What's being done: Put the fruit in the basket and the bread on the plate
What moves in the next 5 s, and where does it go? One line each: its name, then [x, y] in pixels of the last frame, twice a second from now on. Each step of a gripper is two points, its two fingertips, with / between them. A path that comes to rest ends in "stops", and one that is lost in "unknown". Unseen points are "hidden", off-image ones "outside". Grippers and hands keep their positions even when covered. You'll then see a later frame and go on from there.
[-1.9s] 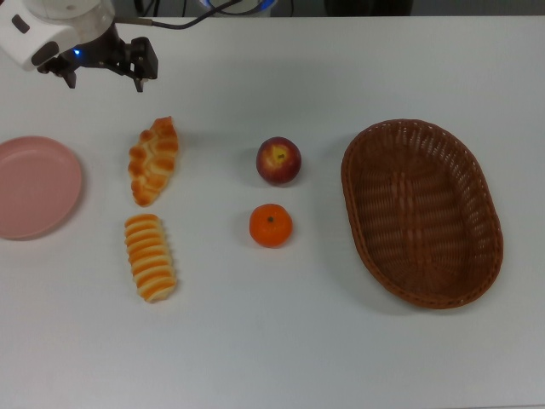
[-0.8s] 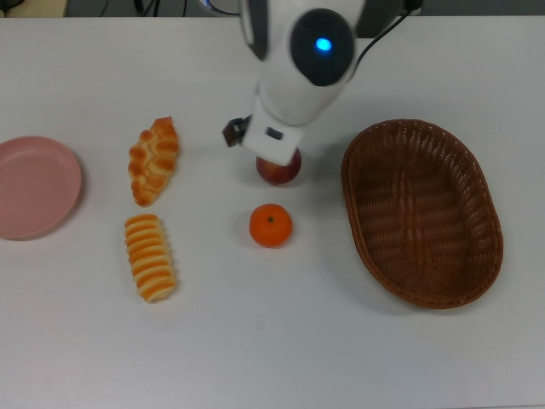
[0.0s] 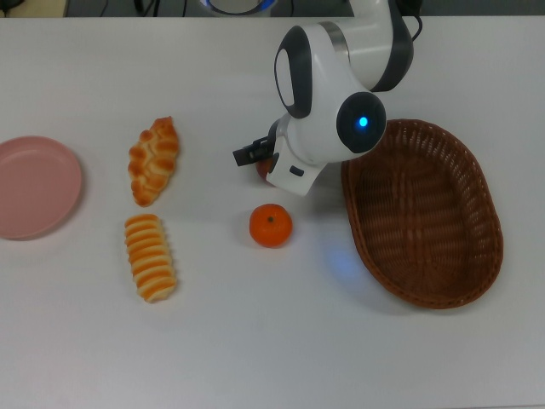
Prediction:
red apple: [278, 160] [291, 159] [294, 164] [366, 175] [378, 183] [389, 215] [407, 214] [404, 206] [406, 211] [404, 208] [394, 204]
striped bread roll: [150, 257] [150, 257] [150, 257] [150, 257] [150, 257] [150, 257] [150, 257] [148, 258] [140, 260] [78, 225] [17, 185]
gripper: [244, 155]/[285, 139] [270, 167]/[309, 149] [268, 171]/[305, 157] [342, 181]/[382, 165] [362, 184]/[393, 169] [290, 188]/[340, 179] [165, 225]/[219, 226] [129, 250]/[182, 252] [124, 256]/[157, 257] [44, 234]/[61, 238] [9, 174]/[30, 181]

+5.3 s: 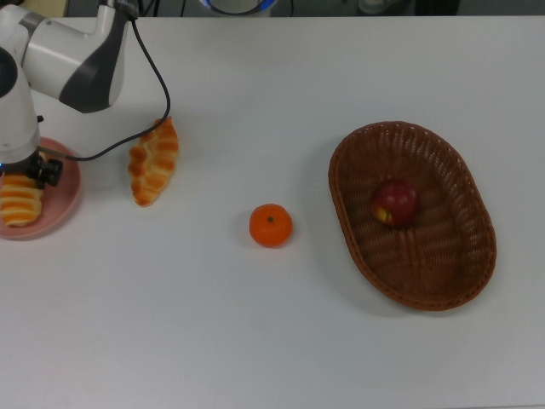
red apple: [394, 204] [396, 204] [396, 203] [395, 202] [395, 202] [395, 202] [397, 201] [405, 197] [419, 191] stops
orange tangerine: [271, 226] [271, 226] [271, 226] [272, 226] [272, 226] [285, 228] [338, 226] [386, 223] [372, 232] stops
gripper: [0, 172]/[40, 184] [41, 186]/[96, 197] [197, 214]/[251, 209] [252, 218]/[301, 208] [248, 236]/[295, 228] [252, 240]/[292, 237] [347, 220]/[392, 212] [358, 235]/[398, 227] [331, 221]/[385, 216] [188, 136]/[244, 132] [148, 150]/[197, 145]

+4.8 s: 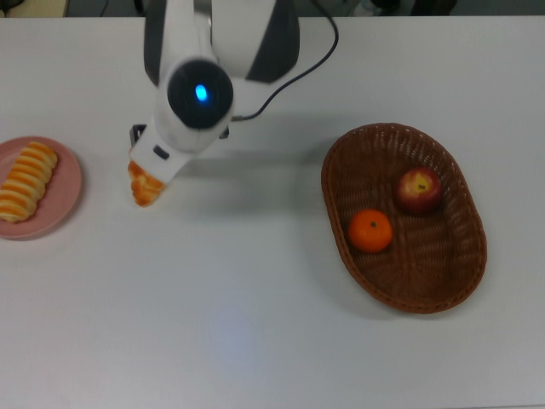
braided bread: [153, 161] [153, 161] [153, 161] hidden [61, 157] [34, 176] [33, 184] [42, 189] [54, 189] stops
gripper: [151, 142]/[202, 138] [129, 153]/[177, 148] [133, 159]/[164, 155] [119, 161]/[133, 161] [57, 149]/[73, 151] [23, 174]/[39, 177] [17, 177]/[45, 180] [4, 171]/[61, 180] [7, 147]/[66, 157] [47, 82]/[112, 88] [75, 88]/[140, 91]

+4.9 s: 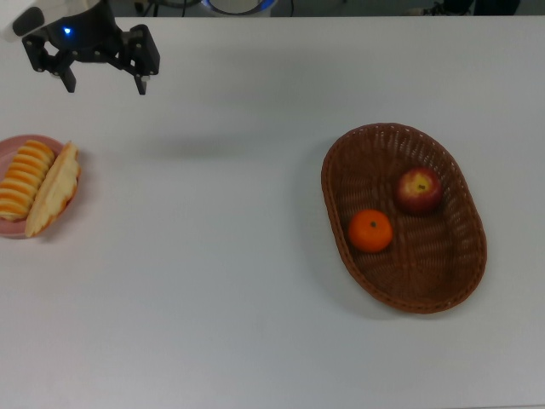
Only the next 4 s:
gripper: [74, 87]/[139, 90] [73, 80]/[138, 84] [85, 71]/[149, 73] [78, 69]/[142, 73] [84, 71]/[147, 74] [87, 66]/[150, 69] stops

